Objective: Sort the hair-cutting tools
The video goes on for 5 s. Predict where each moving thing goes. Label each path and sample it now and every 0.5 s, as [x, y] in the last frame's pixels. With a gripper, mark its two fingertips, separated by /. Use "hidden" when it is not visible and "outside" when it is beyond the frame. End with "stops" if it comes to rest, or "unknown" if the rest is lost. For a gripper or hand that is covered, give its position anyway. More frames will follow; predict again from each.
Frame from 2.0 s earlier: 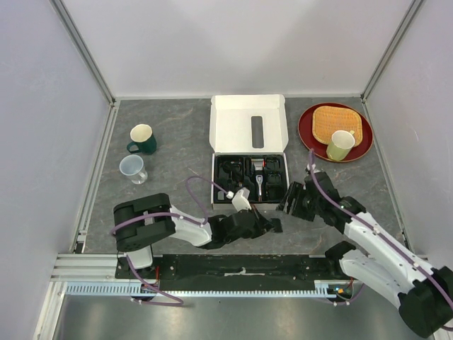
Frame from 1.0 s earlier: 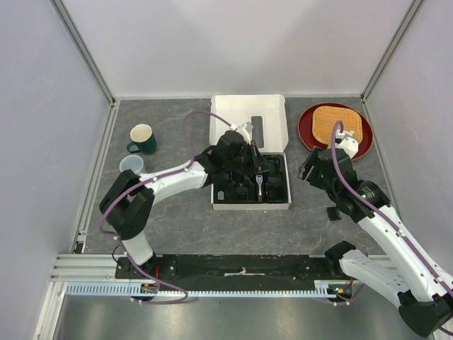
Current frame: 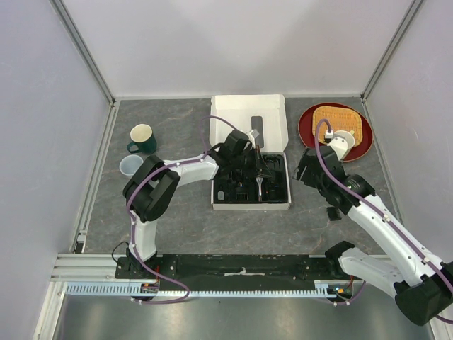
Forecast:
robot's left gripper: [272, 176]/[272, 176] [272, 172]/[272, 172] [273, 176]/[273, 176] [266, 177]/[273, 174] [257, 171]/[264, 169] [245, 175]/[252, 173] [239, 177]/[246, 175] [223, 182]/[239, 180] [216, 179]/[232, 179] stops
robot's right gripper: [297, 169]/[315, 176] [295, 171]/[313, 177] [293, 173]/[311, 179] [289, 178]/[303, 182] [275, 175]/[282, 177] [269, 172]/[273, 173] [275, 162]/[286, 164] [307, 160]/[330, 171] [335, 190]/[350, 207] [331, 202]/[339, 219] [333, 204]/[339, 220]

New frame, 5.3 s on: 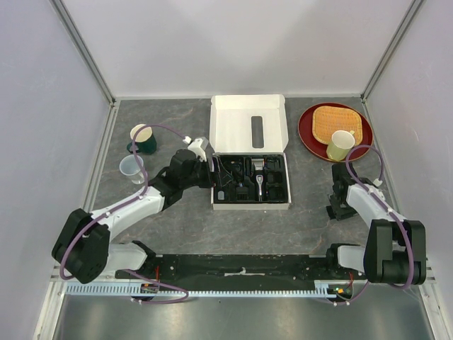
black clipper comb guard: [333, 212] [321, 201] [305, 173] [294, 165] [291, 164] [290, 165] [286, 164] [276, 162] [271, 161] stops
robot's left gripper: [216, 177]/[232, 177] [221, 176]/[235, 177] [242, 177]/[254, 179] [280, 175]/[292, 181] [285, 164]/[296, 168] [290, 167]/[292, 168] [287, 166]/[287, 166] [271, 157]/[271, 157] [274, 165]/[274, 165] stops
robot's right gripper: [335, 206]/[339, 218] [322, 194]/[326, 206] [305, 165]/[309, 177] [292, 157]/[295, 169] [290, 158]/[293, 169] [291, 159]/[293, 171] [291, 156]/[298, 176] [291, 165]/[301, 183] [291, 177]/[302, 195] [291, 180]/[302, 198] [291, 181]/[302, 199]

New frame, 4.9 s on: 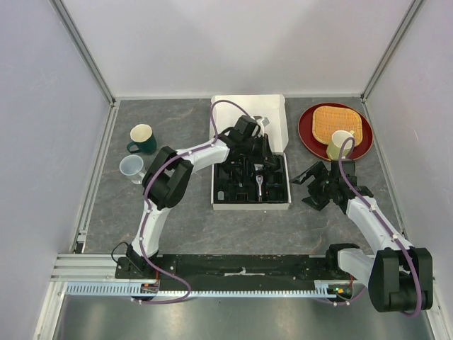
robot's left gripper: [276, 164]/[276, 164] [268, 165]/[274, 164] [265, 164]/[268, 164] [270, 159]/[271, 158] [272, 163]/[273, 163] [272, 163]/[273, 162] [259, 136]/[266, 136] [209, 131]/[218, 128] [199, 132]/[205, 129] [210, 131]/[215, 128] [213, 132]/[217, 130]
robot's right gripper: [291, 181]/[302, 199] [291, 181]/[302, 199] [291, 182]/[302, 199] [291, 182]/[302, 200] [291, 183]/[302, 200] [291, 183]/[302, 200] [296, 178]/[310, 194] [302, 153]/[317, 164] [300, 136]/[306, 142] [283, 130]/[288, 134] [282, 128]/[288, 132]

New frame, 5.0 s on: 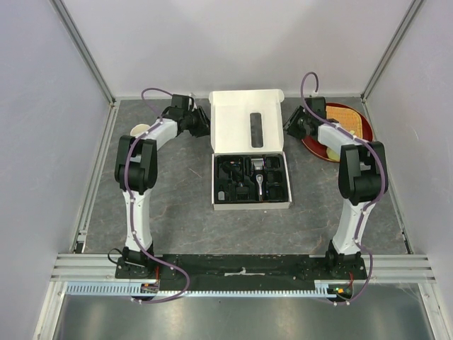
white hair clipper box: [250, 149] [250, 156] [251, 166] [251, 167] [251, 166] [251, 170] [251, 170] [251, 171] [251, 171] [251, 172] [249, 179]
robot's left gripper: [213, 133]/[217, 130] [214, 133]/[218, 131] [215, 139]/[219, 137] [206, 143]/[210, 141] [201, 157]/[205, 155] [211, 161]/[213, 160] [209, 161]/[211, 160] [206, 161]/[209, 159] [202, 131]/[206, 129] [218, 132]/[221, 130] [219, 149]/[222, 148]
robot's right gripper: [282, 129]/[288, 133] [286, 127]/[291, 130] [289, 134]/[295, 138] [295, 139]/[302, 143] [293, 147]/[300, 150] [290, 152]/[296, 155] [292, 158]/[299, 161] [294, 158]/[301, 161] [303, 144]/[311, 149] [289, 134]/[297, 138] [287, 150]/[294, 155]

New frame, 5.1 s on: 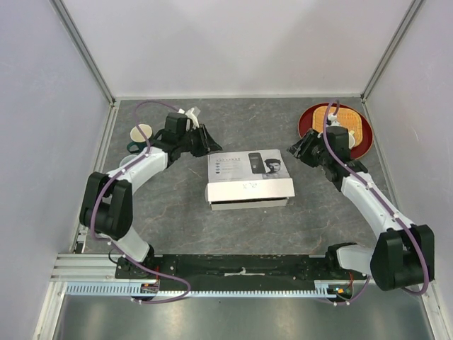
white hair clipper box: [249, 180] [249, 180] [249, 180] [248, 176] [246, 170] [246, 171] [246, 172] stops
robot's left gripper: [219, 150]/[222, 149] [210, 157]/[216, 155] [211, 173]/[219, 169] [213, 162]/[221, 158] [205, 162]/[214, 157] [198, 168]/[208, 165] [203, 182]/[212, 179] [205, 186]/[212, 183] [204, 190]/[210, 188] stops
robot's right gripper: [288, 149]/[296, 154] [286, 157]/[302, 165] [274, 170]/[289, 179] [268, 165]/[282, 175] [271, 147]/[288, 154] [273, 168]/[291, 172] [269, 181]/[286, 184] [269, 184]/[283, 189] [269, 189]/[283, 193] [270, 191]/[282, 195] [273, 198]/[282, 202]

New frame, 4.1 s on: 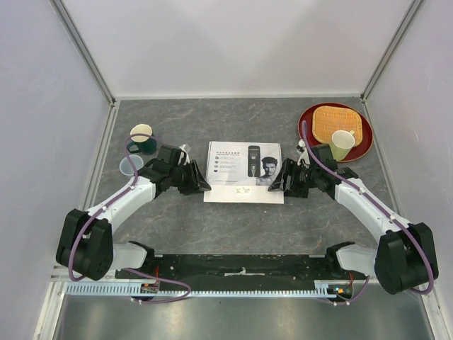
white hair clipper box: [244, 173] [244, 173] [244, 174] [243, 174] [243, 174] [243, 175] [243, 176] [243, 176] [243, 175] [243, 175] [238, 182]
robot's left gripper: [204, 190]/[210, 188] [204, 191]/[209, 189] [204, 192]/[209, 190] [202, 191]/[207, 189] [208, 178]/[214, 177] [218, 183]/[223, 182] [220, 182]/[225, 181] [225, 162]/[230, 161] [232, 135]/[237, 133] [237, 140]/[239, 139] [220, 158]/[221, 158]
robot's right gripper: [269, 189]/[282, 194] [270, 193]/[282, 197] [273, 200]/[282, 203] [274, 196]/[286, 200] [274, 189]/[282, 191] [274, 195]/[280, 196] [268, 183]/[274, 184] [266, 185]/[272, 185] [264, 204]/[269, 204] [265, 207]/[270, 206] [267, 198]/[272, 198]

